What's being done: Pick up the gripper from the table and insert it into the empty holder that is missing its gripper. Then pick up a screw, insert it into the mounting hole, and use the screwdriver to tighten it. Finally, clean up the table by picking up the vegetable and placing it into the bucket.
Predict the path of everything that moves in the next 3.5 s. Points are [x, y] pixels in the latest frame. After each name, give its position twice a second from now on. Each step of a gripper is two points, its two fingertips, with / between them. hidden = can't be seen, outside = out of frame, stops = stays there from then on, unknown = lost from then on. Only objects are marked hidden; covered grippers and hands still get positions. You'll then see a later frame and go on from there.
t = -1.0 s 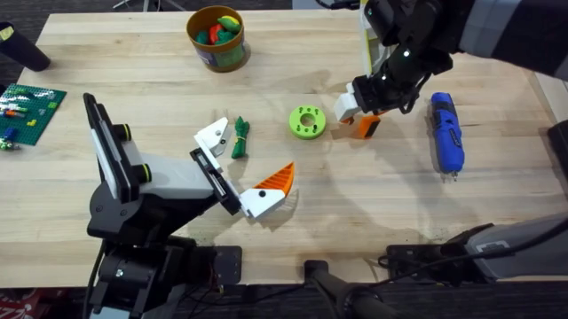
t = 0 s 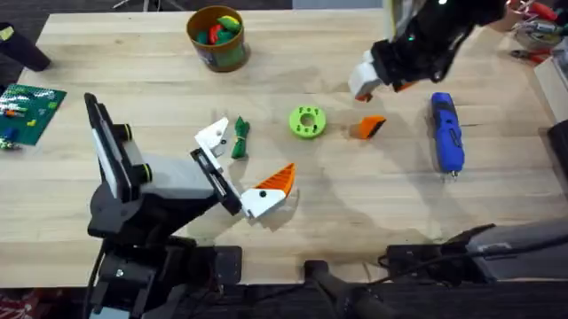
right gripper: [361, 100]/[398, 90] [377, 106]/[415, 98] [378, 119]/[416, 111] [363, 132]/[400, 126] [358, 130]/[389, 126] [364, 129]/[384, 127] [368, 129]/[379, 128] [369, 130]/[381, 130]

